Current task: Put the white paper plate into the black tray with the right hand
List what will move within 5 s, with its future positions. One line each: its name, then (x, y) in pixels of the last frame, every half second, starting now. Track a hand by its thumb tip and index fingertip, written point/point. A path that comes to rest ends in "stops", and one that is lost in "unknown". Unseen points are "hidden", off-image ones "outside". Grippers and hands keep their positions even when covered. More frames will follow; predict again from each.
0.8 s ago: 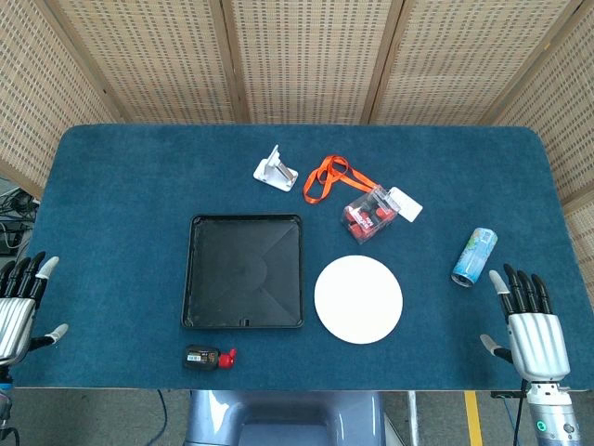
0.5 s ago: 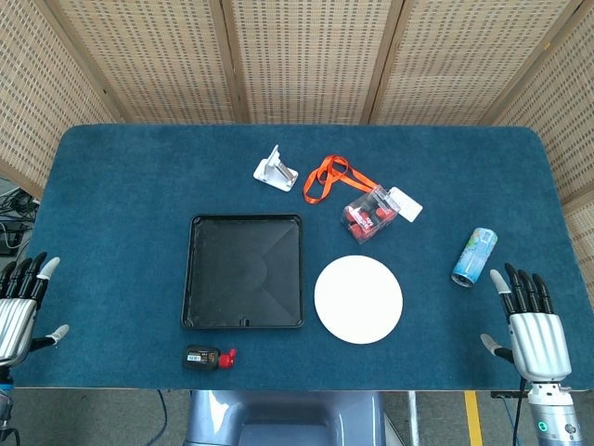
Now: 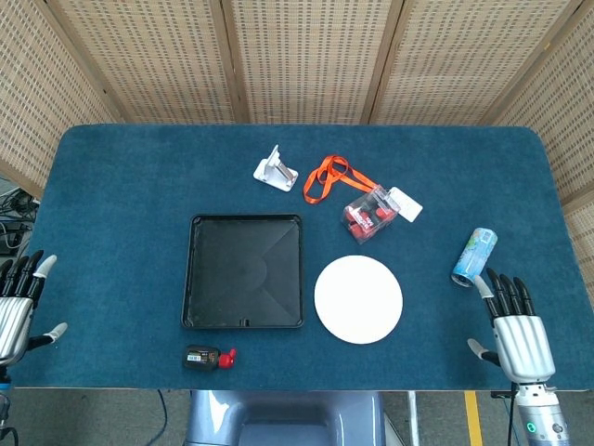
right robot hand: (470, 341)/(476, 277) (431, 346)/(430, 285) (397, 349)/(391, 292) (384, 345)/(381, 293) (378, 345)/(374, 299) (374, 344)/(368, 302) (370, 342)/(364, 300) (368, 338)/(362, 300) (368, 337)/(369, 305) (368, 335)/(370, 310) (368, 333)/(370, 314)

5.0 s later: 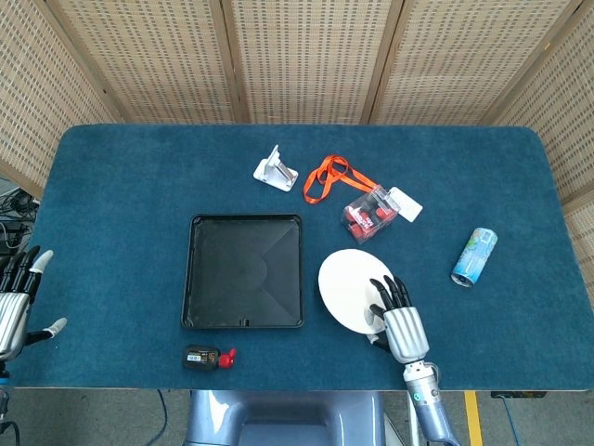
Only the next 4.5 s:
white paper plate: (357, 292) (359, 281) (343, 261) (306, 254) (278, 250) (254, 249) (238, 253) (231, 259) stops
left robot hand: (65, 321)/(52, 252) (64, 320)/(51, 252) (63, 319)/(48, 251) (62, 319)/(46, 250) (58, 317)/(39, 248) (54, 315)/(33, 246) (52, 314)/(29, 245) (50, 314)/(27, 245) (51, 314)/(28, 245) (53, 315)/(32, 246)
right robot hand: (368, 333)/(370, 314) (368, 321)/(371, 306) (354, 306)/(355, 290) (320, 297)/(320, 282) (293, 292)/(292, 277) (270, 290)/(269, 276) (255, 293)/(253, 279) (244, 295)/(243, 279) (245, 295)/(238, 266) (273, 292)/(261, 248)

